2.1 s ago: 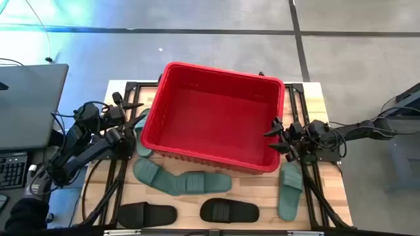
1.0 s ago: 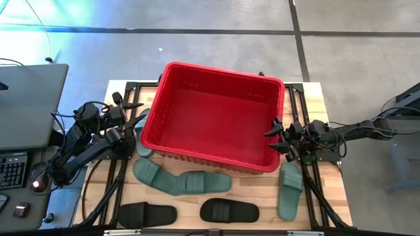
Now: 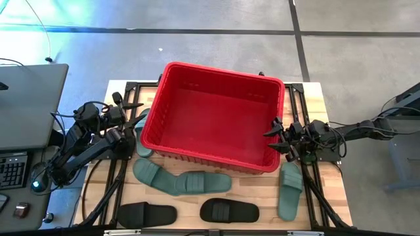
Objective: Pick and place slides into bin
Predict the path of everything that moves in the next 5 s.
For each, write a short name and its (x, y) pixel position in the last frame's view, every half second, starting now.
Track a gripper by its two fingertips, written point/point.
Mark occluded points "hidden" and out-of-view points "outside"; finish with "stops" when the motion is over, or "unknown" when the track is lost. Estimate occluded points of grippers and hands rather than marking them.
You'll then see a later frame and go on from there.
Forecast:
robot's left gripper: (145, 105)/(148, 114) (144, 104)/(148, 114) (147, 110)/(148, 118) (146, 107)/(147, 115) (146, 108)/(148, 116) (146, 107)/(148, 115) (146, 111)/(146, 120) (137, 106)/(136, 116) (132, 97)/(129, 109) (139, 89)/(135, 102) (188, 74)/(185, 86)
robot's right gripper: (266, 145)/(262, 136) (266, 145)/(262, 136) (265, 132)/(263, 124) (278, 113)/(276, 105) (279, 103)/(276, 97) (278, 99)/(275, 95) (265, 110)/(263, 108) (256, 116)/(254, 112) (243, 127)/(244, 119) (237, 166)/(235, 157) (213, 143)/(215, 137)

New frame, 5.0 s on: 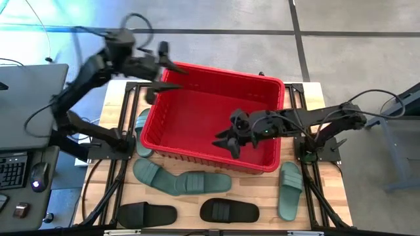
green slide sandal: (289, 191) (289, 191) (289, 191) (289, 191) (289, 191) (289, 191) (289, 191) (289, 191) (289, 189) (286, 194) (275, 206)
robot's left gripper: (188, 74)/(185, 86) (209, 131)/(202, 143) (212, 169)/(203, 178) (225, 174)/(217, 184) (202, 178)/(196, 188) (176, 193)/(173, 204) (170, 195)/(167, 207) (178, 195)/(176, 208) (180, 198)/(178, 211) (181, 199)/(179, 212) (183, 202)/(181, 215)
robot's right gripper: (213, 143)/(215, 137) (225, 135)/(227, 127) (230, 144)/(232, 137) (237, 152)/(240, 144) (249, 176)/(251, 167) (255, 190)/(259, 183) (292, 196)/(301, 192) (294, 192)/(301, 186) (295, 183)/(301, 176) (295, 181)/(300, 176) (286, 204)/(286, 204)

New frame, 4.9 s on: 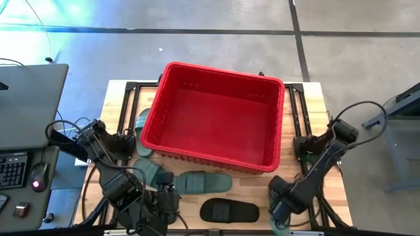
green slide sandal: (280, 207) (256, 201) (238, 134) (251, 121) (254, 127) (258, 129) (259, 129) (259, 129) (259, 129) (255, 122) (250, 115)
robot's left gripper: (181, 200)/(180, 213) (189, 210)/(186, 224) (193, 210)/(189, 223) (196, 210)/(193, 223) (198, 207)/(194, 220) (197, 206)/(194, 219) (196, 208)/(193, 221) (196, 208)/(193, 221) (196, 208)/(193, 221) (197, 209)/(194, 222) (192, 217)/(188, 230)
robot's right gripper: (288, 196)/(289, 195) (255, 186)/(255, 186) (242, 119)/(242, 119) (257, 111)/(257, 111) (261, 120)/(262, 120) (261, 118)/(264, 115) (240, 135)/(243, 129) (245, 190)/(246, 182) (262, 209)/(265, 203) (260, 212)/(263, 206) (253, 178)/(256, 172)

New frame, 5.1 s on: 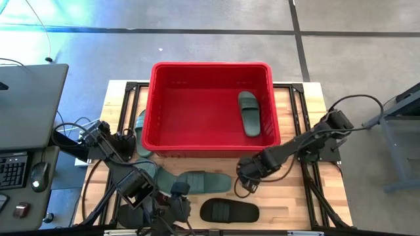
green slide sandal: (203, 183) (203, 183) (203, 183) (200, 185) (193, 189) (204, 172) (246, 115) (239, 91) (217, 104) (215, 107) (211, 107)
robot's left gripper: (189, 217)/(185, 229) (175, 209)/(175, 221) (168, 196)/(168, 209) (167, 195)/(167, 209) (167, 195)/(167, 208) (168, 193)/(168, 206) (169, 180)/(170, 194) (169, 179)/(170, 194) (169, 180)/(170, 194) (169, 179)/(169, 194) (167, 176)/(167, 192)
robot's right gripper: (251, 177)/(255, 171) (221, 199)/(223, 194) (202, 196)/(205, 193) (193, 190)/(195, 187) (187, 197)/(187, 197) (197, 183)/(197, 183) (241, 116)/(241, 116) (230, 86)/(230, 86) (209, 97)/(209, 97) (208, 97)/(208, 98) (202, 99)/(205, 100)

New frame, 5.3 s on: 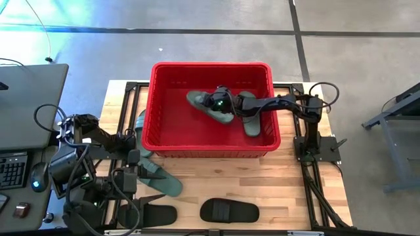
green slide sandal: (157, 177) (157, 177) (157, 177) (157, 177) (157, 177) (157, 177) (157, 177) (157, 177) (156, 177) (153, 177) (160, 196)
robot's left gripper: (167, 179)/(167, 194) (167, 180)/(167, 195) (167, 180)/(167, 195) (167, 180)/(167, 195) (166, 184)/(165, 200) (159, 203)/(155, 218) (165, 215)/(163, 227) (158, 184)/(158, 191) (160, 173)/(161, 185) (145, 167)/(147, 178) (156, 186)/(156, 187)
robot's right gripper: (200, 99)/(204, 101) (200, 97)/(205, 99) (201, 101)/(208, 100) (203, 100)/(210, 100) (190, 123)/(188, 122) (207, 210)/(203, 203) (212, 224)/(208, 219) outside outside outside outside/(220, 234)

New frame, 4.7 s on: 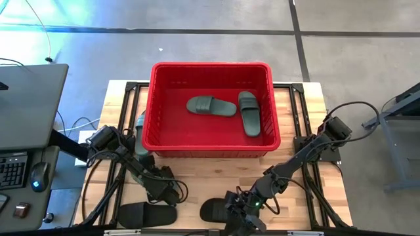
green slide sandal: (151, 176) (166, 209) (182, 175) (186, 140) (186, 109) (179, 102) (179, 104) (180, 110) stops
robot's left gripper: (146, 172)/(148, 179) (164, 198)/(164, 198) (186, 161)/(186, 161) (194, 105)/(194, 105) (187, 102)/(187, 102) (180, 93)/(180, 93) (180, 97)/(179, 101) (181, 92)/(181, 99) (217, 100)/(219, 106) (218, 106)/(220, 111) (213, 107)/(215, 112)
robot's right gripper: outside (229, 230)/(220, 229) (241, 216)/(226, 214) (231, 211)/(218, 207) (240, 205)/(224, 201) (236, 203)/(221, 198) (236, 205)/(222, 200) (234, 203)/(220, 198) (231, 197)/(218, 193) (233, 200)/(219, 196) (234, 201)/(220, 196)

